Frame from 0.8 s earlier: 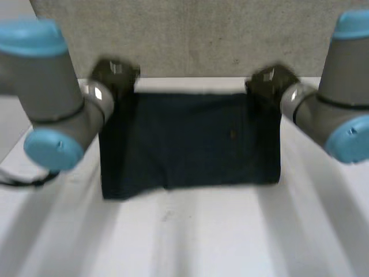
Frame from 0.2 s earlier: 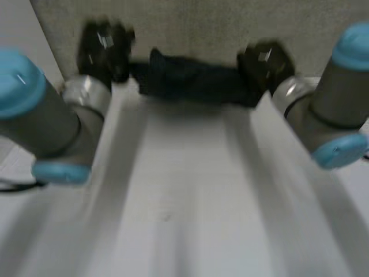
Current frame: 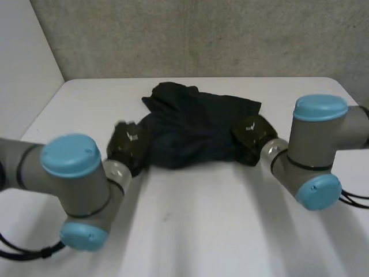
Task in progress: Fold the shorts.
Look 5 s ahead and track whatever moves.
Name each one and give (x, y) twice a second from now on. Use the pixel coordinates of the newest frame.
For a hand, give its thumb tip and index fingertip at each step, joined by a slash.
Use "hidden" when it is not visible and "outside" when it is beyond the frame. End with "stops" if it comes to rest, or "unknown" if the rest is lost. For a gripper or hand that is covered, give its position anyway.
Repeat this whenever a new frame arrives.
dark shorts: (192, 126) (190, 178) (188, 187) (187, 195) stops
left robot hand: (144, 157)/(148, 144) (138, 240)/(145, 229) (131, 192)/(137, 177) (127, 149)/(132, 133) (136, 140)/(141, 130) (138, 135)/(143, 128) (129, 135)/(134, 126) (118, 152)/(123, 134) (125, 156)/(133, 132) (127, 155)/(135, 139) (118, 173)/(131, 142)
right robot hand: (238, 148)/(233, 137) (253, 203)/(246, 194) (257, 210)/(251, 202) (261, 217)/(255, 209) (260, 217)/(253, 209) (258, 220)/(252, 212) (257, 223)/(251, 215) (257, 225)/(251, 217) (257, 227)/(250, 219) stops

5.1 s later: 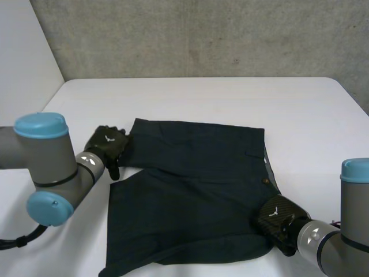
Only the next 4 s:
dark shorts: (184, 196) (187, 192) (195, 175) (199, 140) (199, 144) (204, 146) (209, 148) (211, 151) (204, 158)
left robot hand: (116, 178)/(130, 142) (134, 221)/(145, 203) (135, 181)/(144, 165) (151, 110)/(159, 94) (144, 118)/(156, 94) (140, 135)/(151, 102) (135, 152)/(147, 110) (131, 160)/(143, 110) (131, 133)/(139, 78)
right robot hand: (258, 229)/(251, 220) (266, 212)/(260, 203) (267, 178)/(260, 168) (247, 106)/(240, 95) (253, 110)/(248, 99) (265, 124)/(260, 112) (277, 137)/(271, 126) (275, 144)/(267, 132) (217, 127)/(203, 110)

